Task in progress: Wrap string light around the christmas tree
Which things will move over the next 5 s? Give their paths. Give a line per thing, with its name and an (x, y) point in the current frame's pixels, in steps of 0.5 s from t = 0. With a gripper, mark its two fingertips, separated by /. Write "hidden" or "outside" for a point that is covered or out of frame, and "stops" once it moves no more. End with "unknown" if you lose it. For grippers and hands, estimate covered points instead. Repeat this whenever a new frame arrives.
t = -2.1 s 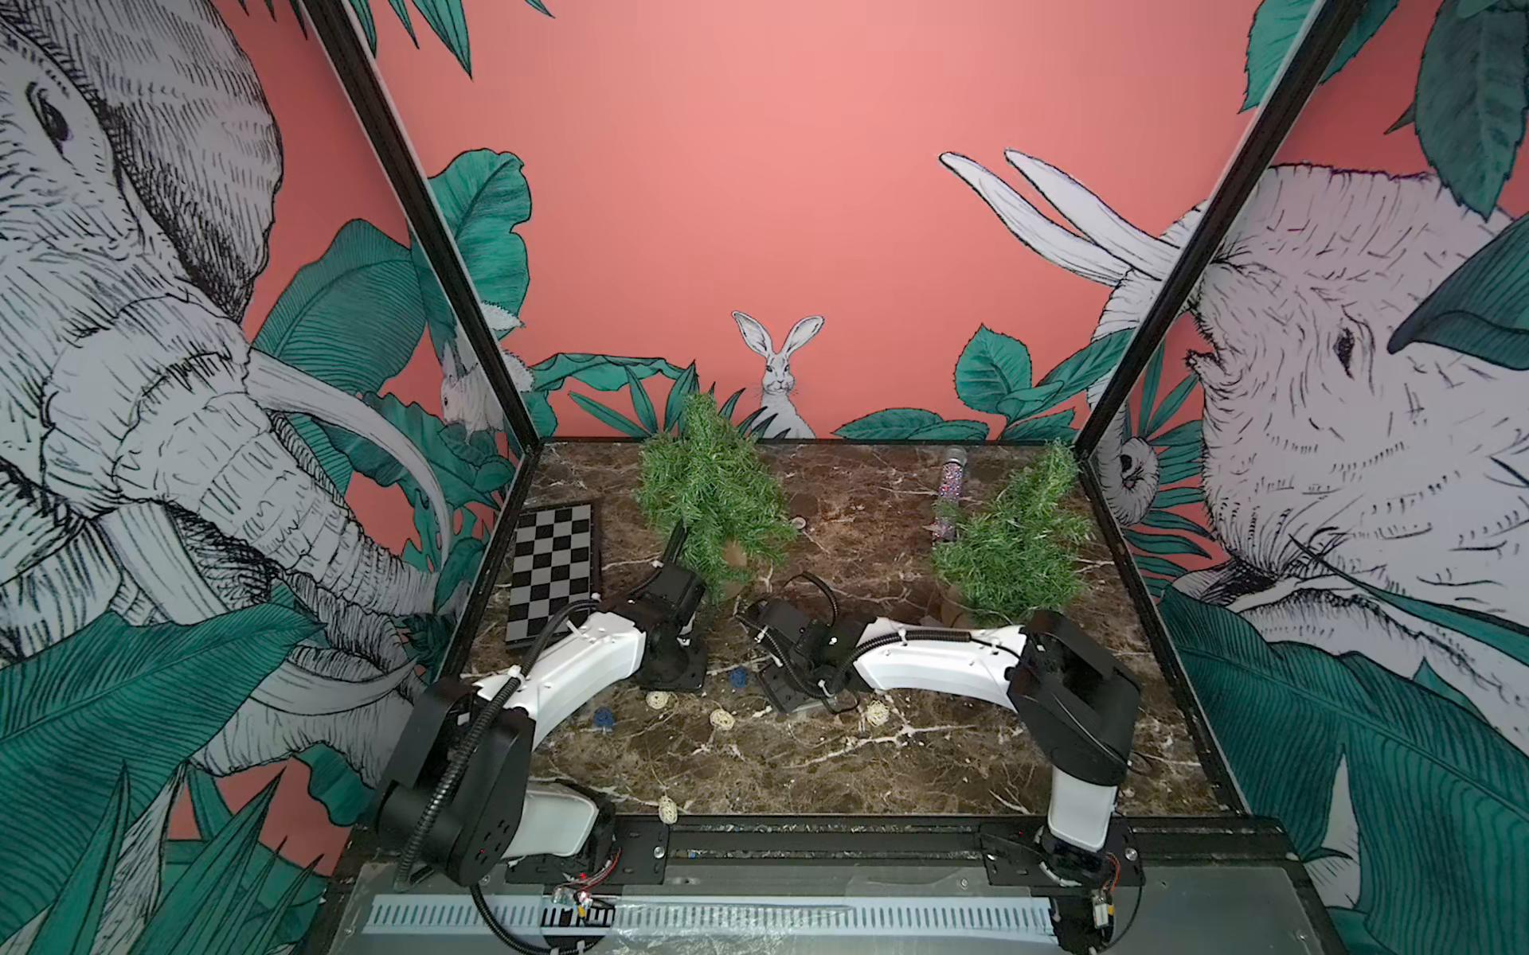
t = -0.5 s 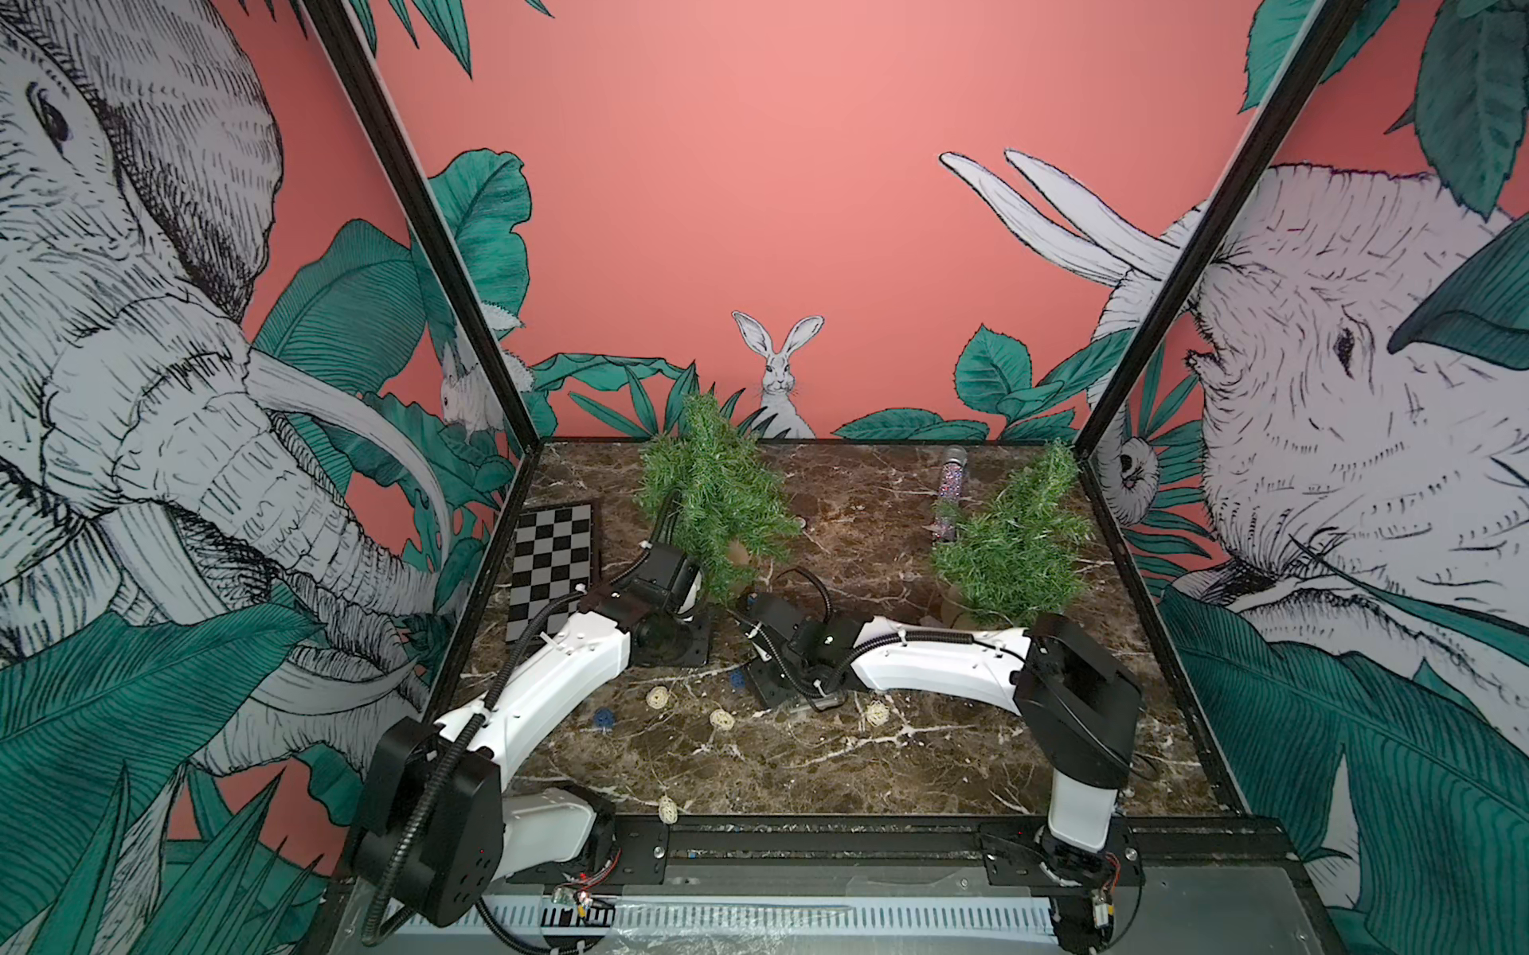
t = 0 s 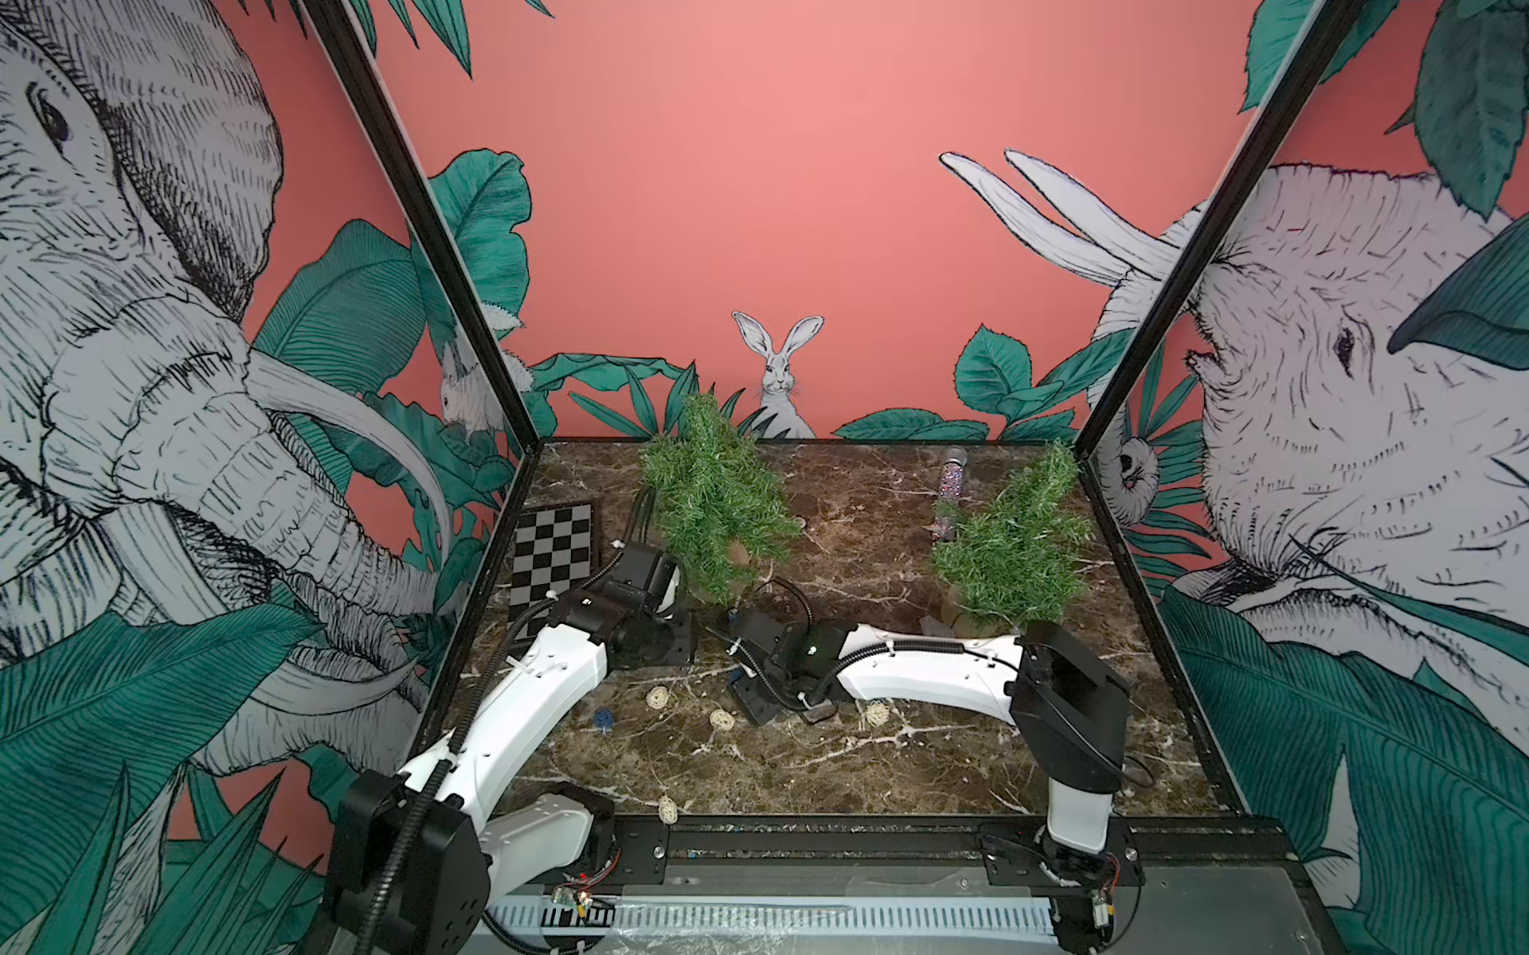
string light with rattan balls: (722, 711) (722, 711) (728, 709) (737, 704) (753, 691) stops
left gripper: (671, 661)/(693, 654) (652, 664)/(674, 657) (659, 668)/(680, 659) (668, 675)/(690, 665) (689, 694)/(711, 685) (704, 692)/(724, 683) (714, 680)/(733, 671) (702, 683)/(722, 673) (714, 678)/(733, 668) (682, 670)/(701, 662) (674, 679)/(693, 670)
right gripper: (731, 685)/(750, 716) (707, 695)/(726, 726) (722, 691)/(741, 720) (736, 686)/(755, 715) (750, 679)/(769, 707) (755, 678)/(774, 707) (757, 683)/(776, 711) (760, 683)/(779, 711) (755, 683)/(774, 711) (772, 678)/(789, 706) (779, 676)/(796, 704)

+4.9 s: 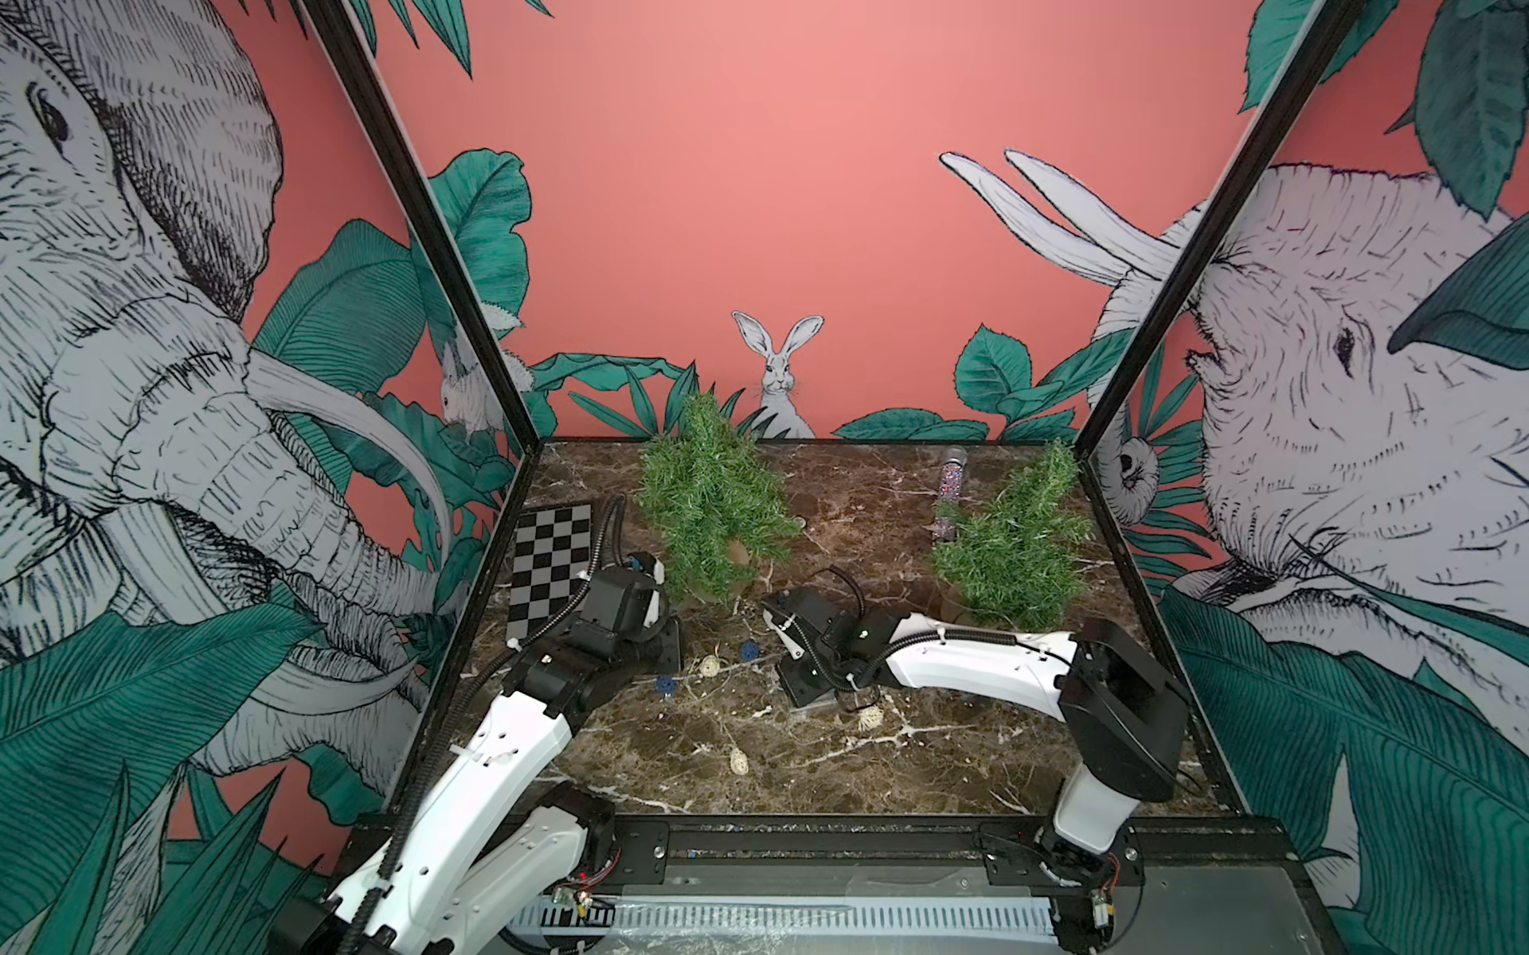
string light with rattan balls: (760, 685) (760, 685) (760, 685) (764, 683) (764, 678) (764, 674) (764, 647) (768, 598) (765, 568) (753, 535) (738, 505)
left gripper: (664, 671)/(683, 664) (714, 709)/(733, 697) (726, 697)/(745, 685) (729, 690)/(750, 678) (693, 676)/(712, 667) (657, 662)/(673, 656) (644, 665)/(655, 662) (657, 682)/(664, 682) (632, 668)/(639, 668) (591, 647)/(598, 647) (572, 616)/(580, 616)
right gripper: (779, 676)/(796, 704) (779, 676)/(796, 704) (776, 676)/(793, 704) (776, 676)/(793, 704) (787, 667)/(801, 691) (799, 659)/(810, 679) (828, 601)/(835, 615) (871, 498)/(876, 505) (883, 447)/(887, 455) (890, 393)/(893, 402) (872, 340)/(875, 350)

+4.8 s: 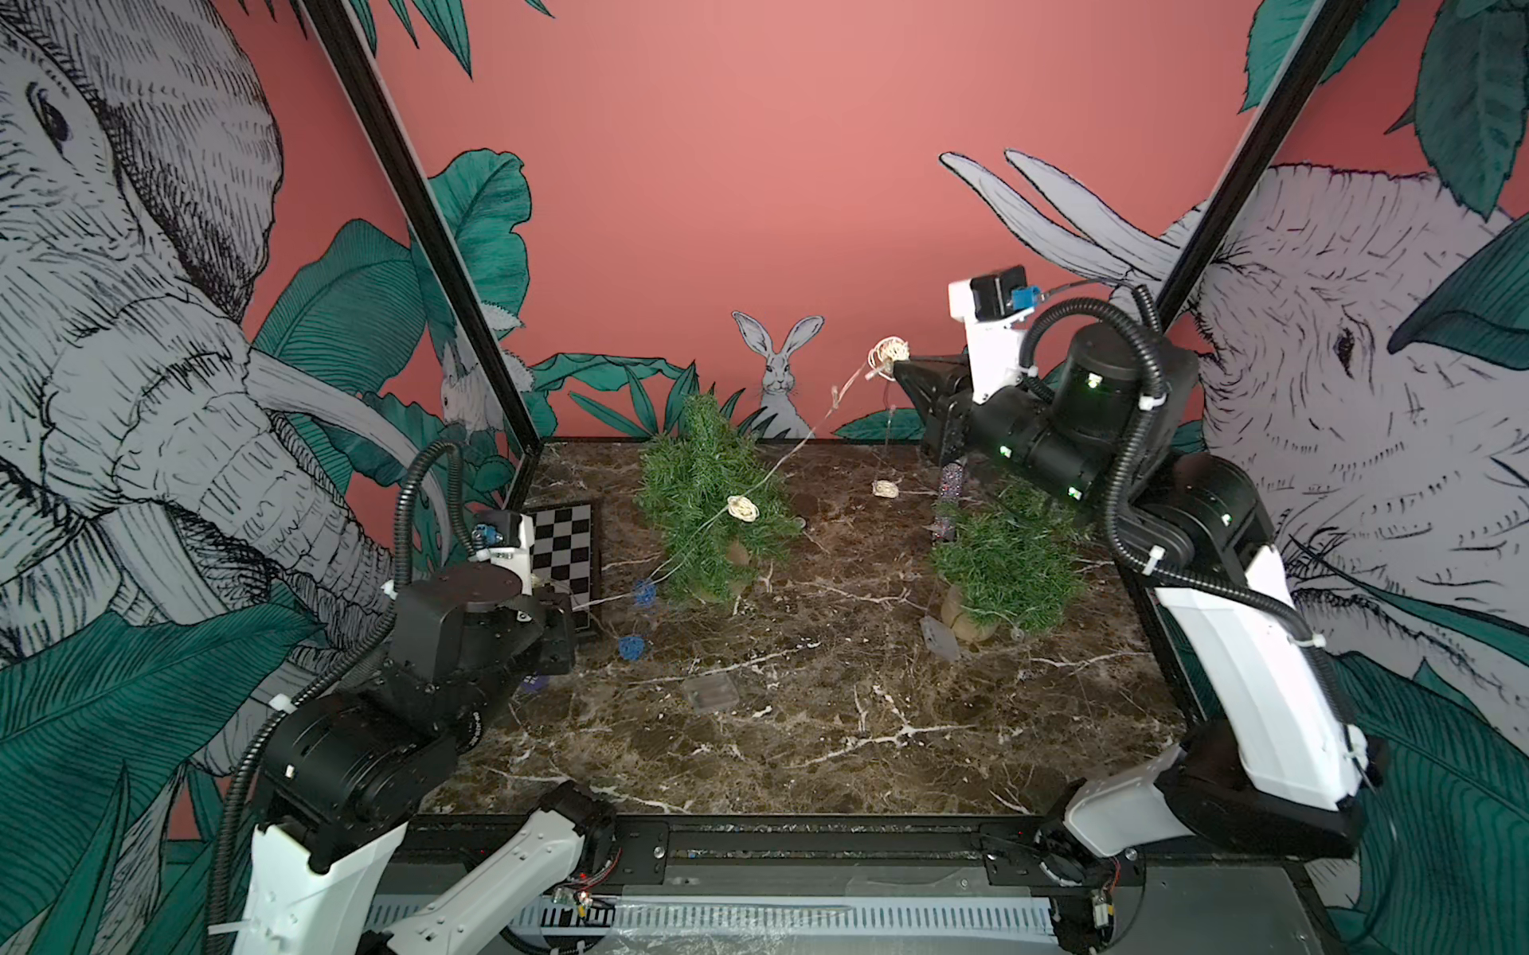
string light with rattan balls: (745, 516) (727, 488) (726, 452) (734, 415) (740, 381) (762, 363) (797, 373) (825, 409) (798, 454) (743, 489) (722, 482)
left gripper: (566, 635)/(573, 635) (582, 587)/(589, 587) (589, 531)/(596, 531) (593, 471)/(600, 471) (599, 413)/(606, 413) (619, 390)/(626, 390) (651, 413)/(658, 413) (668, 439)/(675, 439) (666, 470)/(675, 468) (664, 508)/(678, 504) (729, 587)/(748, 590)
right gripper: (894, 361)/(896, 370) (841, 309)/(843, 319) (844, 255)/(846, 264) (866, 232)/(869, 242) (877, 234)/(879, 243) (908, 234)/(910, 244) (959, 253)/(962, 262) (985, 298)/(988, 308) (918, 404)/(921, 413) (812, 532)/(815, 542) (777, 513)/(779, 523)

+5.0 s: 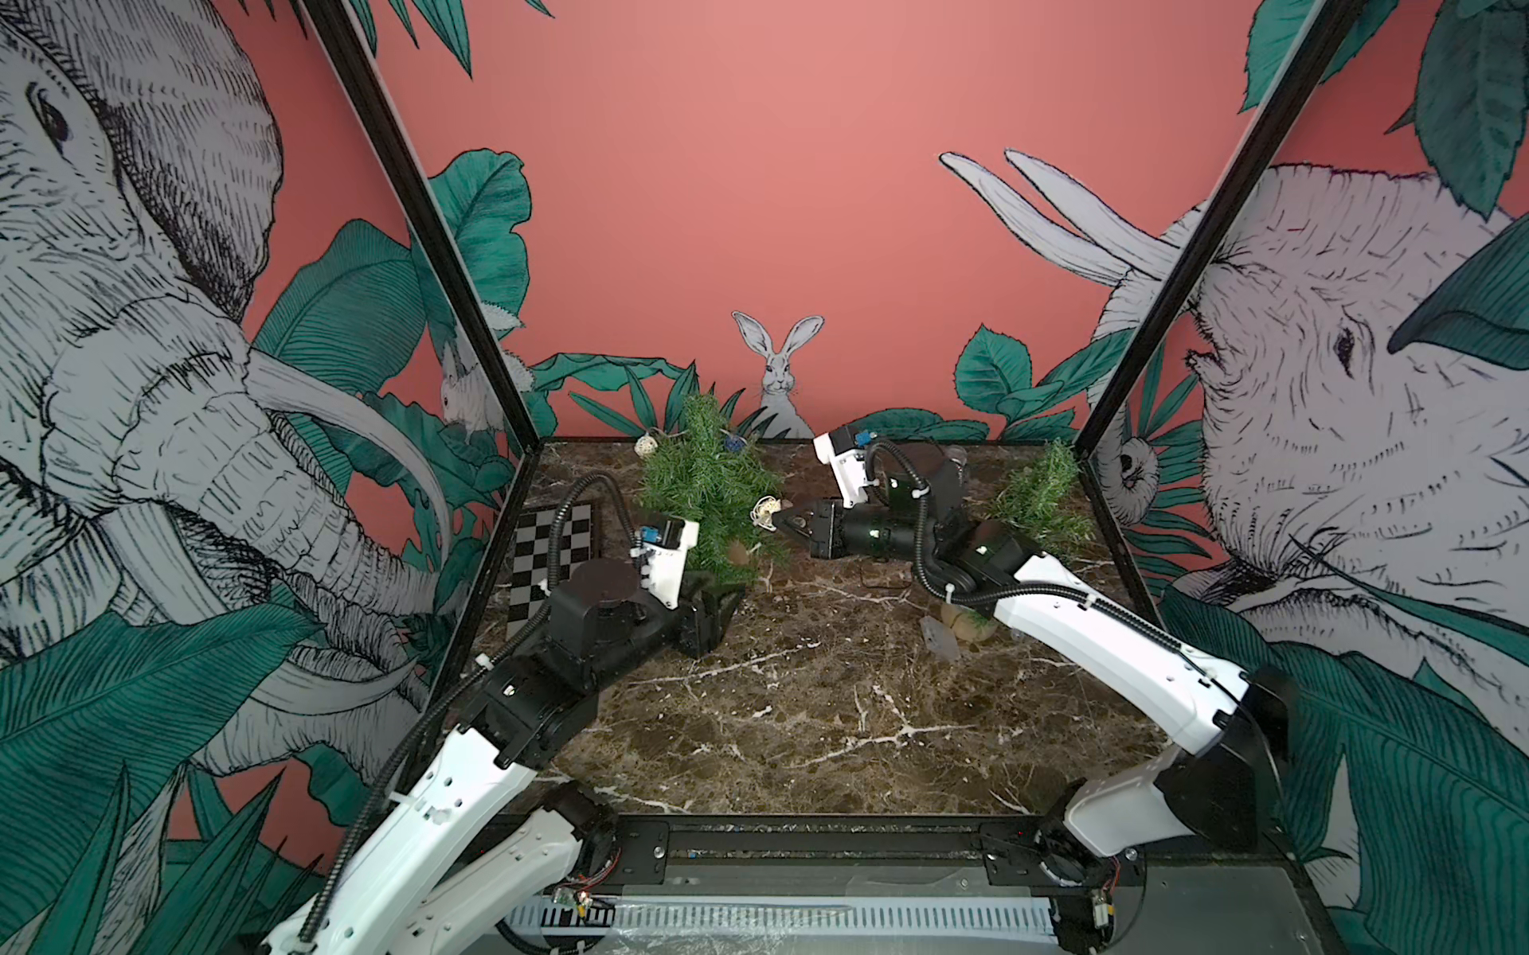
string light with rattan balls: (722, 482) (722, 485) (722, 488) (729, 493) (741, 509) (743, 509) (749, 509) (747, 503) (740, 488) (750, 489) (760, 497)
left gripper: (729, 587)/(748, 590) (767, 549)/(788, 556) (753, 550)/(772, 554) (736, 543)/(754, 548) (739, 566)/(758, 569) (762, 604)/(781, 609) (762, 598)/(781, 605) (759, 599)/(778, 606) (758, 603)/(777, 610) (761, 605)/(780, 612) (778, 603)/(796, 611)
right gripper: (776, 513)/(779, 523) (772, 528)/(774, 537) (767, 536)/(769, 548) (784, 545)/(786, 564) (844, 579)/(855, 597) (846, 618)/(861, 637) (848, 605)/(864, 626) (822, 574)/(836, 591) (792, 509)/(800, 518) (832, 484)/(838, 491) (873, 477)/(877, 485)

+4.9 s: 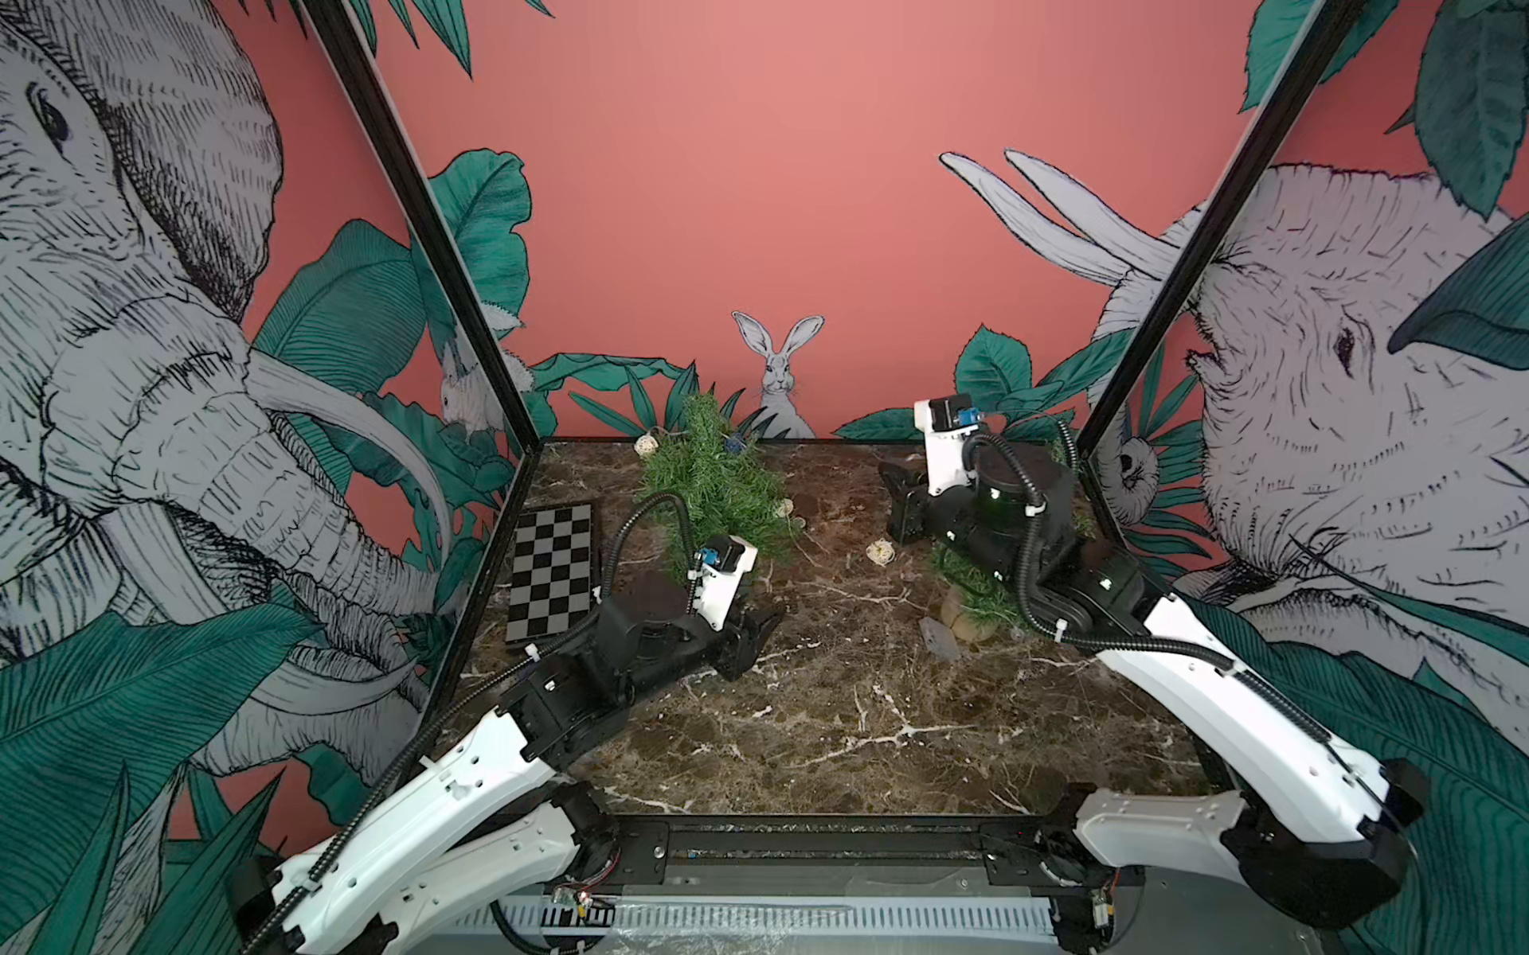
string light with rattan balls: (762, 494) (752, 506) (739, 512) (719, 513) (697, 513) (688, 510) stops
left gripper: (767, 606)/(786, 614) (820, 591)/(836, 598) (815, 584)/(827, 591) (742, 578)/(752, 585) (645, 569)/(655, 575) (615, 549)/(625, 553) (590, 487)/(599, 492) (588, 468)/(595, 473) (573, 476)/(581, 481) (579, 496)/(586, 501) (586, 510)/(593, 514)
right gripper: (879, 466)/(884, 473) (847, 525)/(850, 534) (821, 546)/(826, 559) (807, 527)/(812, 545) (797, 495)/(800, 516) (780, 468)/(785, 487) (773, 402)/(778, 421) (784, 413)/(791, 432) (780, 473)/(789, 492) (670, 528)/(683, 546) (608, 559)/(622, 575)

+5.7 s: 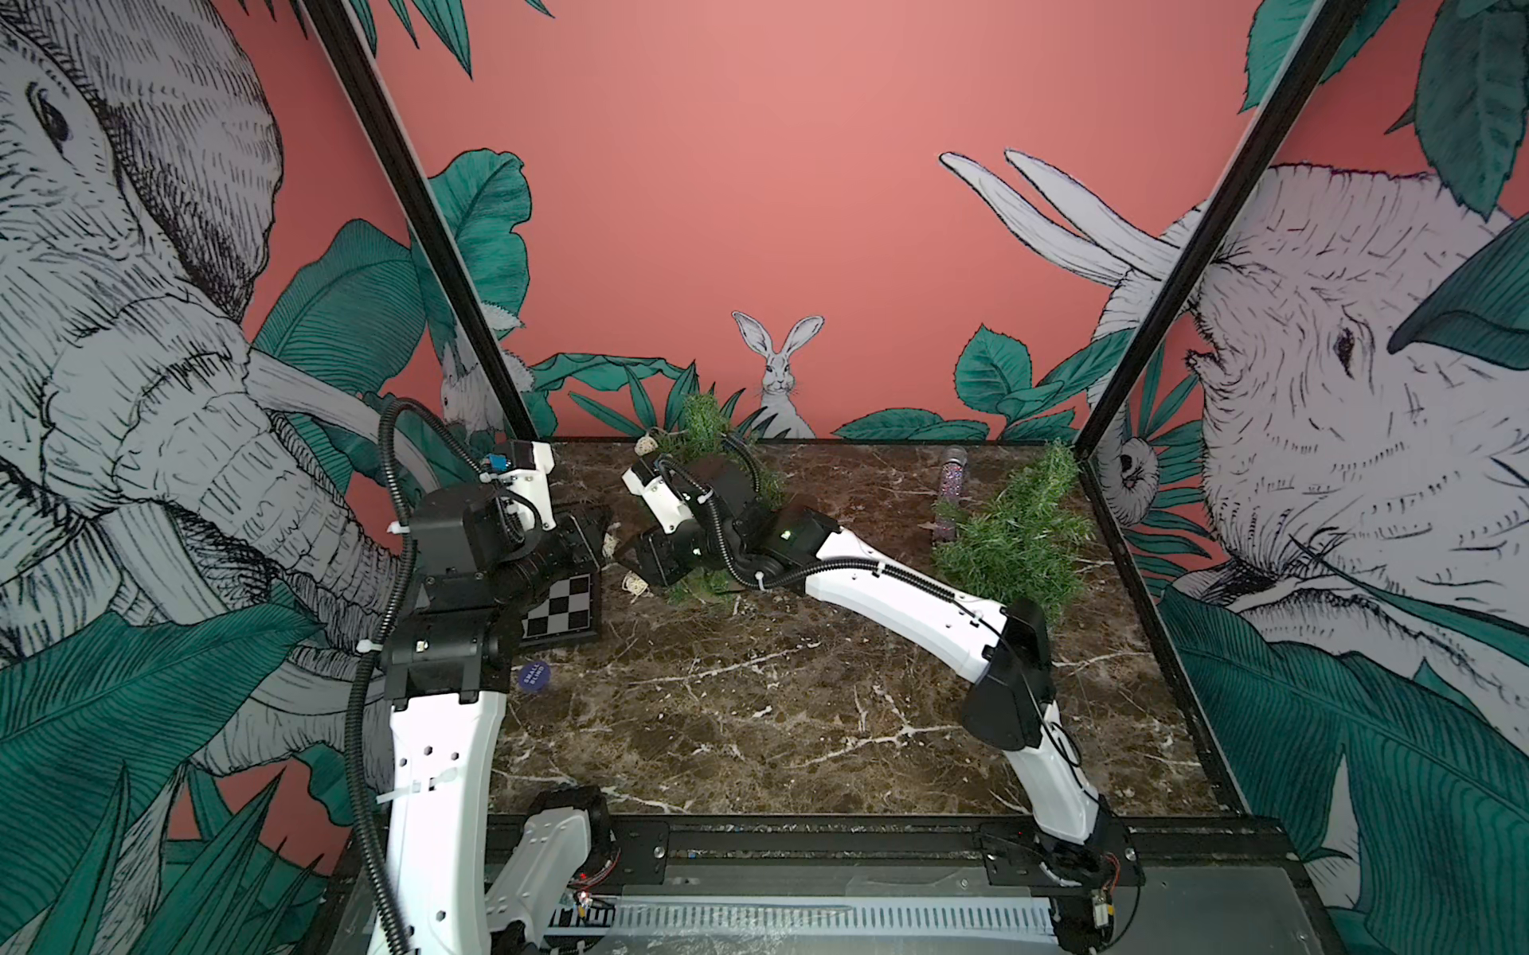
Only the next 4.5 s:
string light with rattan balls: (683, 504) (681, 501) (674, 501) (668, 496) (668, 483) (676, 466) (689, 455) stops
left gripper: (595, 513)/(602, 518) (595, 522)/(608, 530) (602, 545)/(619, 555) (602, 537)/(619, 548) (595, 500)/(612, 512) (613, 450)/(629, 462) (645, 412)/(659, 423) (660, 407)/(675, 417) stops
right gripper: (619, 552)/(631, 566) (627, 518)/(633, 527) (601, 462)/(606, 469) (586, 446)/(591, 453) (598, 409)/(603, 417) (635, 357)/(640, 364) (679, 325)/(684, 332) (699, 315)/(704, 322) (689, 302)/(694, 309) (706, 301)/(711, 308)

